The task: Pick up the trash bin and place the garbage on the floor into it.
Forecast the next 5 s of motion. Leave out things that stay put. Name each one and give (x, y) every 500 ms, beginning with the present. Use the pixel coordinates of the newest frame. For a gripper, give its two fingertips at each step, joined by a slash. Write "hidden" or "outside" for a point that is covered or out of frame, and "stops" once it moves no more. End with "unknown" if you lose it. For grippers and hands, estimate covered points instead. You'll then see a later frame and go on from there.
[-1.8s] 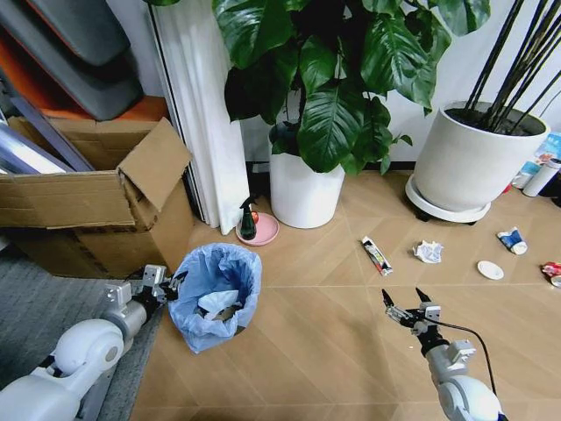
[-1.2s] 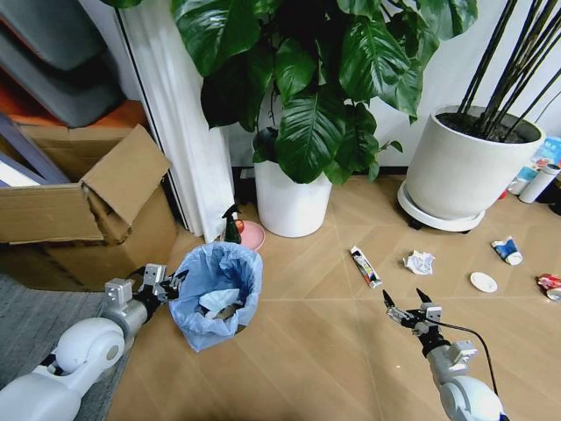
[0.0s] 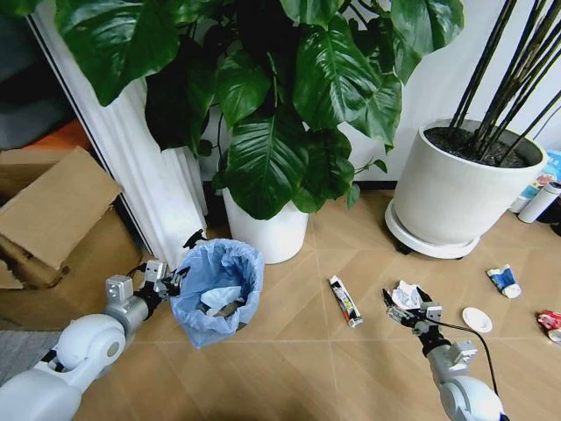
trash bin with blue liner: (217, 291) (218, 291) (227, 295) (236, 299) (245, 303) (243, 302) (242, 300) (242, 302) (248, 308) (263, 300) (268, 299)
long black and white wrapper: (345, 301) (334, 316) (333, 316) (333, 316) (332, 317) (332, 317) (332, 316) (337, 311) (349, 284) (326, 253) (273, 254)
crumpled white paper: (406, 296) (397, 309) stops
white round lid: (477, 319) (472, 336) stops
crushed red can: (551, 325) (550, 342) stops
robot's left gripper: (187, 269)/(188, 269) (189, 269)/(189, 269) (200, 277)/(200, 277) (210, 276)/(210, 276) (218, 274)/(218, 274) (217, 274)/(217, 274) (215, 272)/(215, 272) (214, 275)/(214, 275) (222, 278)/(222, 278) (239, 270)/(239, 270) (246, 269)/(246, 269)
robot's right gripper: (414, 288)/(386, 291) (413, 286)/(384, 289) (383, 291)/(356, 297) (353, 293)/(328, 299) (346, 305)/(322, 310) (343, 314)/(323, 319) (334, 318)/(327, 320) (335, 316)/(335, 316) (351, 289)/(351, 289) (326, 261)/(326, 261) (272, 266)/(272, 266)

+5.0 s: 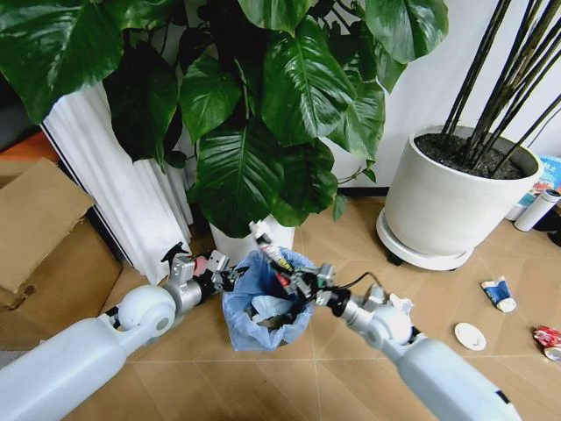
trash bin with blue liner: (268, 299) (273, 297) (276, 293) (279, 289) (281, 286) (280, 284) (280, 283) (280, 283) (284, 286) (294, 292) (298, 294)
long black and white wrapper: (273, 254) (271, 270) (274, 280) (278, 290) (279, 295) (278, 293) (277, 292) (278, 292) (281, 294) (290, 301) (294, 303)
crumpled white paper: (395, 310) (395, 310) (395, 310) (395, 310) (395, 309) (395, 309) (394, 308) (403, 301) (394, 278) (358, 231) (335, 240)
robot's left gripper: (246, 269)/(246, 269) (249, 266)/(249, 266) (247, 263)/(247, 263) (253, 261)/(253, 261) (254, 256)/(254, 256) (254, 255)/(254, 255) (253, 253)/(253, 253) (253, 250)/(253, 250) (259, 259)/(259, 259) (271, 261)/(271, 261) (278, 267)/(278, 267)
robot's right gripper: (272, 266)/(272, 266) (275, 267)/(268, 278) (289, 255)/(274, 281) (398, 269)/(374, 284) (428, 305)/(402, 316) (398, 302)/(374, 309) (385, 300)/(373, 304) (390, 302)/(390, 302) (396, 278)/(396, 278) (359, 219)/(359, 219) (320, 251)/(320, 251)

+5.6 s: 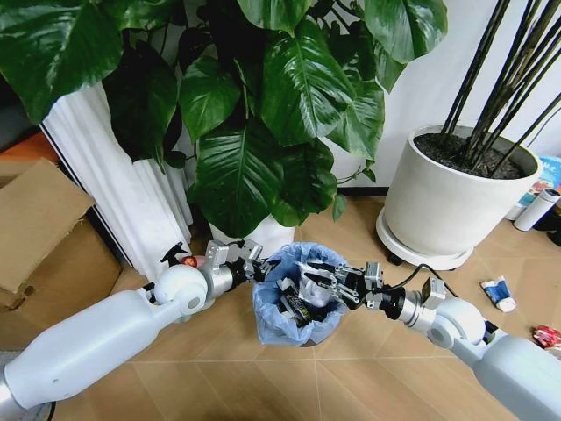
trash bin with blue liner: (301, 294) (298, 293) (293, 294) (291, 293) (290, 294) (289, 293) (287, 291) stops
long black and white wrapper: (295, 303) (291, 301) (285, 301) (282, 299) (282, 301) (280, 299) (277, 298) stops
crumpled white paper: (316, 284) (313, 306) (304, 308) (301, 306) (301, 308) (300, 306) (298, 304) stops
white round lid: hidden hidden (471, 337) (471, 337) (471, 337) (471, 337) (471, 337) (472, 339) (474, 341) (474, 338) (463, 315)
robot's left gripper: (278, 262)/(278, 262) (273, 263)/(273, 263) (267, 264)/(267, 264) (265, 262)/(265, 263) (264, 263)/(264, 263) (263, 262)/(263, 262) (260, 260)/(260, 260) stops
robot's right gripper: (312, 268)/(309, 276) (329, 248)/(319, 273) (441, 266)/(413, 278) (485, 307)/(454, 311) (493, 328)/(460, 329) (485, 333)/(454, 333) (478, 337)/(448, 336) (466, 335)/(442, 335) (459, 339)/(451, 339) (464, 349)/(464, 349) (465, 338)/(465, 338)

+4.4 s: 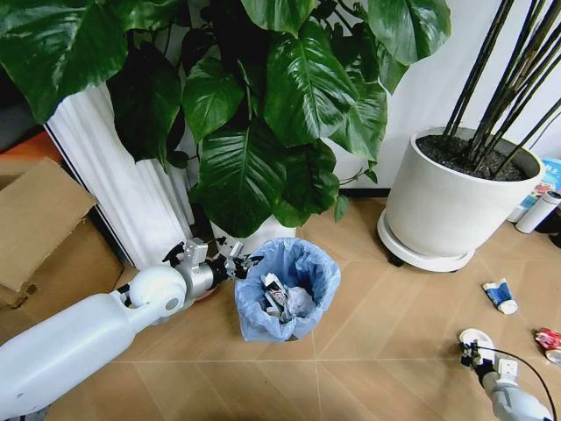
trash bin with blue liner: (287, 289) (287, 289) (288, 288) (292, 288) (296, 289) (299, 289) (300, 286) (299, 290) (294, 292) (282, 287) (274, 285)
long black and white wrapper: (277, 296) (278, 295) (279, 295) (283, 296) (288, 297) (291, 296) (290, 293) (288, 296) (283, 299) (271, 294) (264, 292)
crumpled white paper: (298, 302) (299, 301) (300, 301) (304, 301) (309, 301) (313, 300) (312, 298) (309, 303) (303, 306) (292, 300) (286, 298)
white round lid: (476, 343) (465, 319) (455, 296) (402, 281) (350, 266) (305, 257) (308, 266) (300, 288) (286, 301) (274, 297) (267, 295)
robot's left gripper: (261, 258)/(261, 258) (260, 258)/(260, 258) (262, 257)/(262, 257) (271, 260)/(271, 260) (275, 259)/(275, 259) (275, 258)/(275, 258) (273, 255)/(273, 255) (271, 260)/(271, 260) (270, 258)/(270, 258) (253, 256)/(254, 256) (245, 255)/(245, 256)
robot's right gripper: (463, 349)/(463, 348) (465, 343)/(465, 343) (439, 297)/(439, 297) (370, 229)/(370, 229) (314, 253)/(314, 253) (302, 264)/(299, 269) (308, 263)/(297, 278) (333, 262)/(317, 286) (345, 241)/(325, 260) (435, 259)/(406, 265) (458, 294)/(427, 294)

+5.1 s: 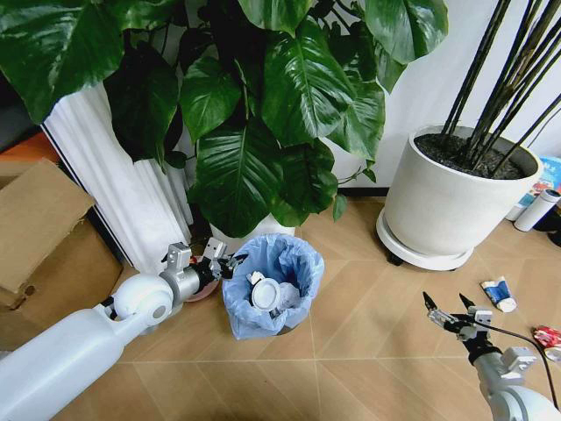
crushed red can: (549, 343) (539, 342) (518, 343) (497, 345) (464, 348) (427, 348) (405, 348) stops
robot's right gripper: (457, 295)/(426, 294) (455, 297)/(424, 296) (453, 300)/(422, 300) (450, 302)/(419, 301) (449, 304)/(419, 303) (447, 305)/(417, 304) (441, 303)/(411, 303) (441, 317)/(410, 316) (434, 342)/(404, 336) (431, 343)/(402, 335) (428, 345)/(399, 337)

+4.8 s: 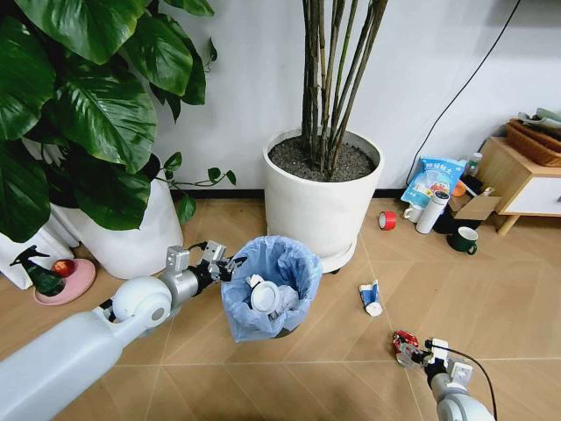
trash bin with blue liner: (271, 288) (270, 287) (270, 286) (270, 286) (274, 292) (279, 298) (285, 296) (287, 292) (285, 291) stops
long black and white wrapper: (262, 295) (262, 294) (261, 293) (261, 293) (265, 299) (269, 304) (275, 302) (279, 298) (278, 297) stops
crumpled white paper: (283, 300) (283, 299) (282, 298) (282, 298) (286, 305) (289, 311) (295, 308) (298, 304) (296, 303) stops
white round lid: (265, 297) (264, 296) (264, 296) (264, 296) (267, 301) (271, 307) (277, 304) (281, 301) stops
crushed red can: (405, 348) (406, 349) (407, 350) (404, 347) (403, 321) (402, 294) (366, 269) (321, 262) (294, 274) (291, 276) (288, 276)
robot's left gripper: (244, 259)/(244, 259) (243, 258)/(243, 258) (243, 258)/(243, 258) (243, 257)/(243, 257) (243, 258)/(243, 258) (250, 268)/(250, 268) (268, 264)/(268, 264) (263, 262)/(263, 262) (262, 259)/(262, 259) (261, 262)/(261, 262) (256, 258)/(256, 259)
robot's right gripper: (430, 344)/(401, 335) (426, 348)/(398, 339) (417, 349)/(402, 344) (411, 348)/(410, 348) (417, 339)/(417, 339) (416, 295)/(416, 295) (382, 251)/(382, 251) (323, 256)/(323, 256) (310, 256)/(304, 266) (317, 246)/(303, 268) (347, 230)/(329, 251)

